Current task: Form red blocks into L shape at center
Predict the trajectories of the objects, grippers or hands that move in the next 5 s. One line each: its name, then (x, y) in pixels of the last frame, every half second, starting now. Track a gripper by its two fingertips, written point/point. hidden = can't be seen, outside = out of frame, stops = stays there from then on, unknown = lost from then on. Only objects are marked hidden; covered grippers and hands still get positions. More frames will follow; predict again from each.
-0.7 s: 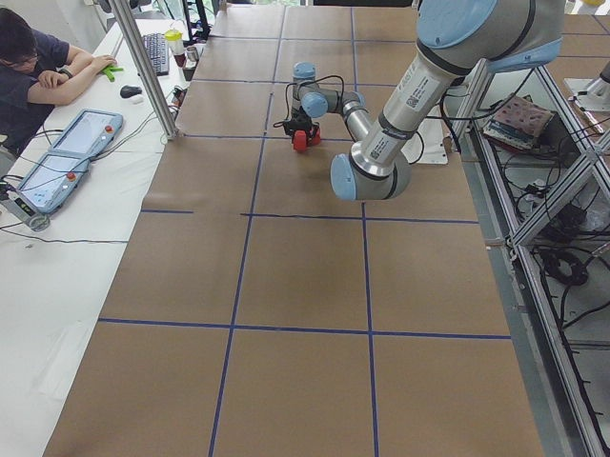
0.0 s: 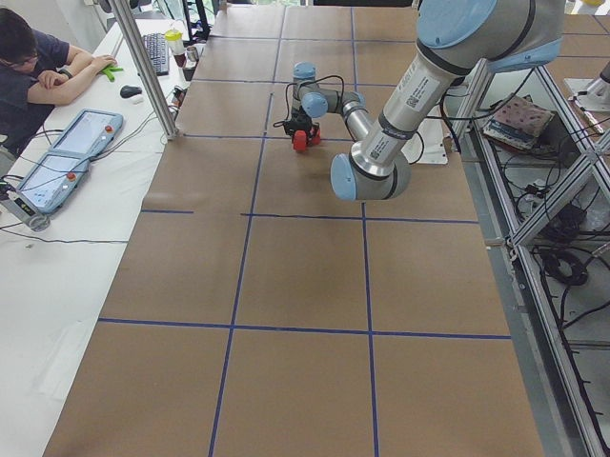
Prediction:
robot's left gripper: (306, 145)/(294, 143) (306, 145)/(294, 143) (310, 144)/(291, 141) (313, 140)/(292, 137) (319, 132)/(298, 126) (317, 146)/(302, 132) (304, 188)/(302, 168) (292, 246)/(300, 221) (304, 318)/(314, 284) (305, 340)/(311, 304) (303, 339)/(309, 303)

